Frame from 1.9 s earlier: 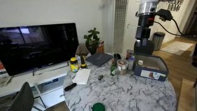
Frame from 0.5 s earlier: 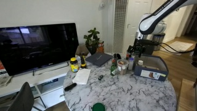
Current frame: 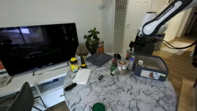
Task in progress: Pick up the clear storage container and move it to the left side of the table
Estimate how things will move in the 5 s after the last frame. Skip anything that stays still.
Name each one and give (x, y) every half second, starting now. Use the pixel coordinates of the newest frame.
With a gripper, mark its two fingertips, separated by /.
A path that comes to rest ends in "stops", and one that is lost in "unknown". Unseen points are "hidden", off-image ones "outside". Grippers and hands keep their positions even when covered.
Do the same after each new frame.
gripper: (139, 50)/(131, 51) (143, 44)/(136, 45) (142, 44)/(135, 45) (135, 44)/(129, 47) (129, 50)/(126, 54) (129, 51)/(127, 55) (128, 51)/(126, 54) (126, 54)/(125, 57) (126, 57)/(125, 59) stops

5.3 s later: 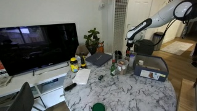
clear plastic storage container: (124, 59) (123, 53) (127, 47) (130, 51) (133, 56) (134, 64) (133, 76) (131, 87) (130, 96) (129, 101) (129, 103)
gripper: (127, 56)/(127, 56) (126, 50)/(126, 50) (128, 44)/(128, 44) (127, 43)/(128, 43) (129, 48)/(129, 48) (135, 56)/(135, 57) (132, 67)/(132, 68) (126, 78)/(127, 78) (125, 85)/(125, 85) (123, 90)/(123, 90) (123, 91)/(124, 92)

